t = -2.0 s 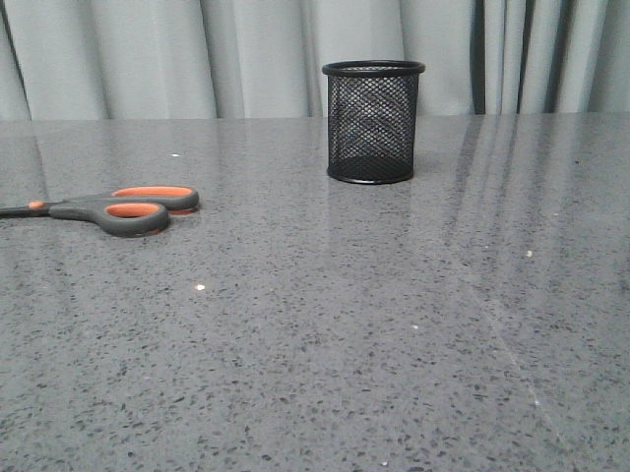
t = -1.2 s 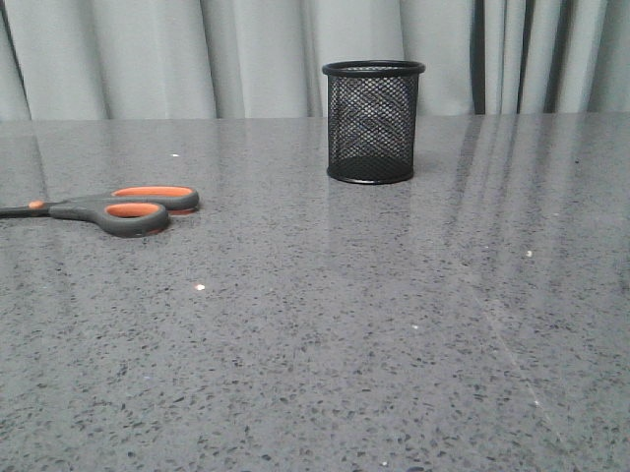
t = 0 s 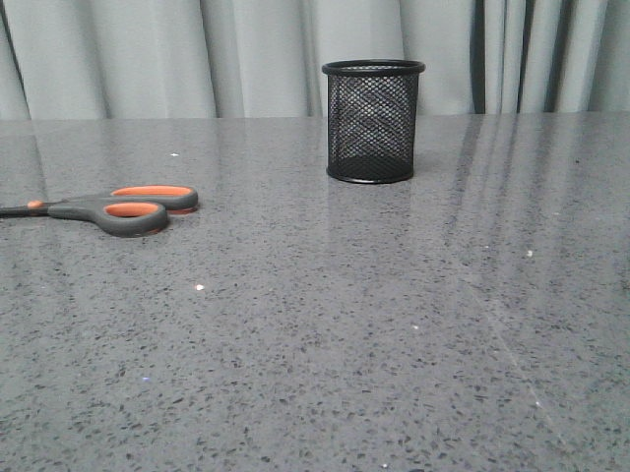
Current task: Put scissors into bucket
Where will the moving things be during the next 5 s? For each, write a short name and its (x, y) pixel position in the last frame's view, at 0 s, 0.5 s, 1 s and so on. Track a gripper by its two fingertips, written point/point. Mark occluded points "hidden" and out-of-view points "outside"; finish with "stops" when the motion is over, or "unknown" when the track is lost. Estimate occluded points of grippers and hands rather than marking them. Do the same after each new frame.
robot's left gripper: outside outside outside outside outside (30, 90)/(17, 104) (54, 152)/(32, 170) (65, 194)/(44, 212) (68, 197)/(44, 216) (77, 196)/(55, 214) (73, 199)/(61, 208)

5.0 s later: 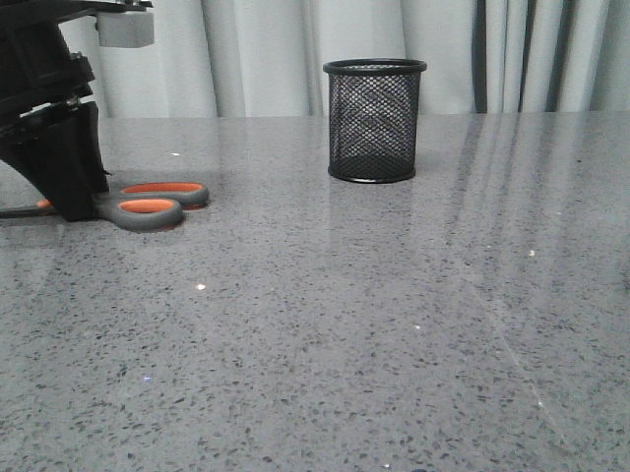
grey and orange scissors: (104, 206) (93, 176) (77, 131) hidden hidden hidden hidden hidden hidden (404, 4) (406, 22)
robot's left gripper: (73, 199)/(61, 208) (61, 187)/(50, 197) (14, 69)/(1, 79) outside outside outside outside outside outside stops

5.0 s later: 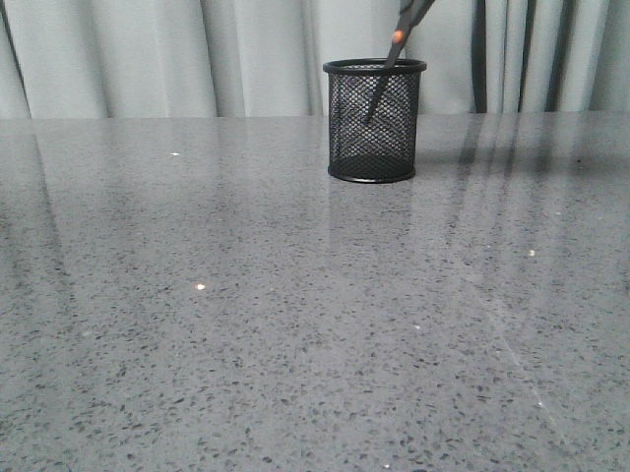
grey and orange scissors: (406, 22) (404, 40) (402, 58) (402, 65) stops

